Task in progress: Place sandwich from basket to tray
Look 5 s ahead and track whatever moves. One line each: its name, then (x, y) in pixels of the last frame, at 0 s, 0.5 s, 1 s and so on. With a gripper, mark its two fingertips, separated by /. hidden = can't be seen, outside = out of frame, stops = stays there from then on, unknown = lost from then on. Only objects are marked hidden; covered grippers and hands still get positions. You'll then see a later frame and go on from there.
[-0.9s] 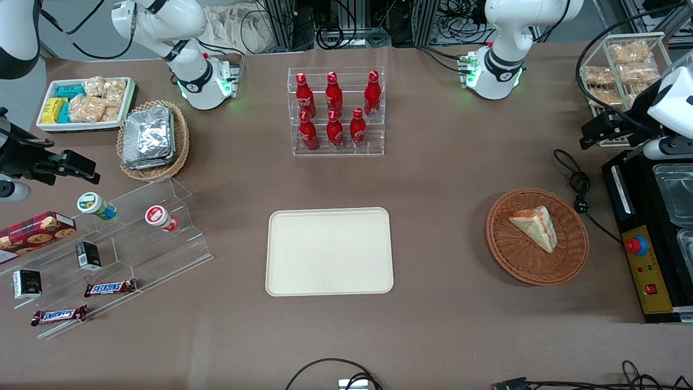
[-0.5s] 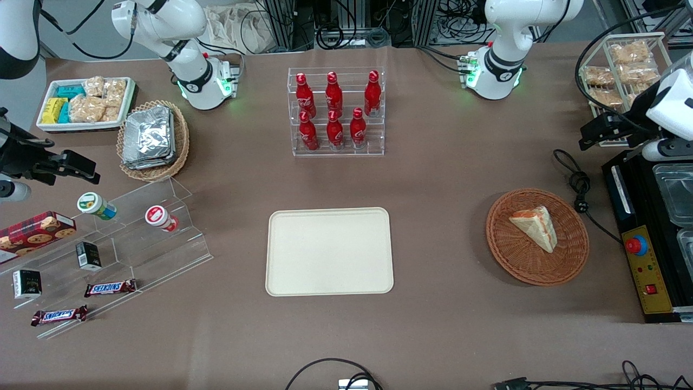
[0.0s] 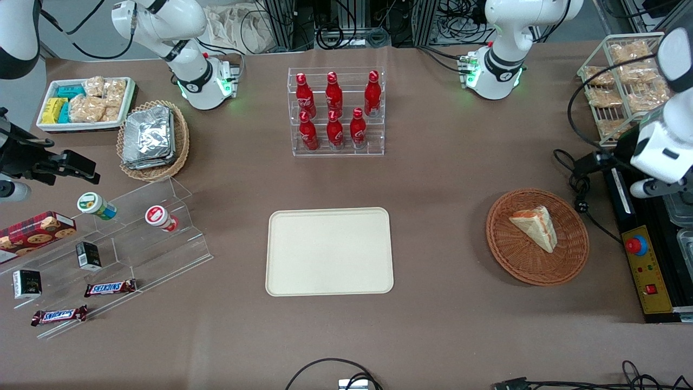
triangular sandwich: (536, 227) (536, 227) (536, 227) (536, 227) (536, 227) (536, 228) (535, 230) (538, 230) (536, 225) (506, 225) (459, 234)
gripper: (576, 173)/(615, 166) (561, 195)/(590, 180) (545, 203)/(569, 186) (536, 213)/(557, 197) (532, 221)/(552, 205) (530, 225)/(546, 211) (532, 223)/(538, 217) (536, 220)/(541, 218) (536, 211)/(542, 210) (506, 210)/(513, 211) (464, 215)/(471, 215)

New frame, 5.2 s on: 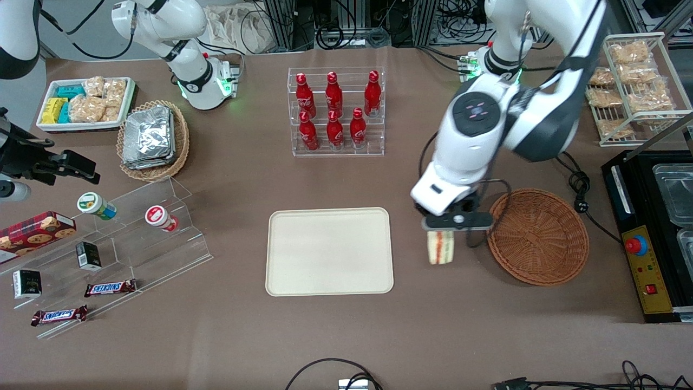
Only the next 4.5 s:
triangular sandwich: (440, 238) (402, 246) (377, 246) (367, 248) stops
gripper: (437, 219)/(444, 219) (400, 228)/(406, 228) (370, 231)/(376, 231) (367, 236)/(372, 236) (366, 237)/(372, 237) (357, 238)/(376, 239) (351, 243)/(381, 241) (387, 255)/(421, 248) (439, 252)/(477, 243) (505, 233)/(547, 229)

